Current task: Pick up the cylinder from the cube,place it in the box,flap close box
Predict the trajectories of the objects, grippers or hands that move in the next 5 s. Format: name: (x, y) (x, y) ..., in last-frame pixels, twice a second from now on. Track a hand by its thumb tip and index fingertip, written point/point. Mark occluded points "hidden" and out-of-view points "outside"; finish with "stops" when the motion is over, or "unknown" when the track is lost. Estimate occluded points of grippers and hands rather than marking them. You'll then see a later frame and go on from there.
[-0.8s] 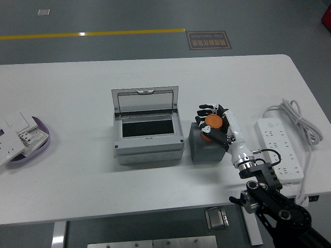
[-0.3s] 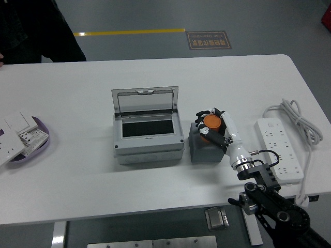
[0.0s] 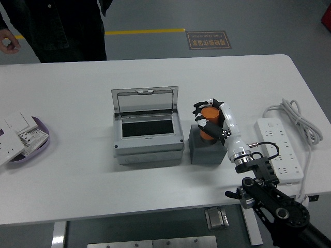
orange cylinder: (209, 123) (165, 100) (159, 117) (155, 124) (154, 130) stops
black and white robot hand: (197, 118)/(194, 106) (148, 101)/(143, 92) (145, 125)/(140, 117) (141, 131)/(136, 124) (140, 131)/(130, 115) (136, 101)/(129, 85) (137, 88)/(134, 74) (145, 106)/(141, 94) (149, 131)/(142, 118) (162, 109)/(157, 97) (187, 92)/(184, 80)
human hand on the left: (20, 47)/(17, 51) (87, 64)/(87, 81) (127, 88)/(113, 113) (128, 89)/(114, 113) (130, 89)/(116, 114) (131, 90)/(116, 114) (132, 91)/(116, 114) (132, 93)/(116, 117) (129, 100)/(112, 123) outside outside
human hand on the right: outside (161, 44)/(167, 52) (162, 89)/(180, 109) (165, 89)/(179, 111) (167, 89)/(181, 111) (166, 89)/(181, 111) (166, 90)/(182, 112) (167, 93)/(184, 111) (169, 99)/(186, 111) outside outside

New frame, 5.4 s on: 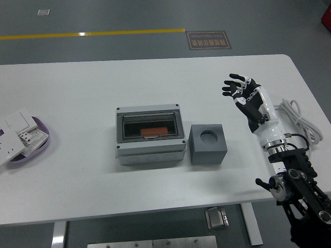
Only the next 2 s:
black and white robot hand: (233, 89)/(230, 75) (258, 78)/(254, 66) (266, 72)/(256, 60) (278, 69)/(259, 57) (290, 66)/(267, 55)

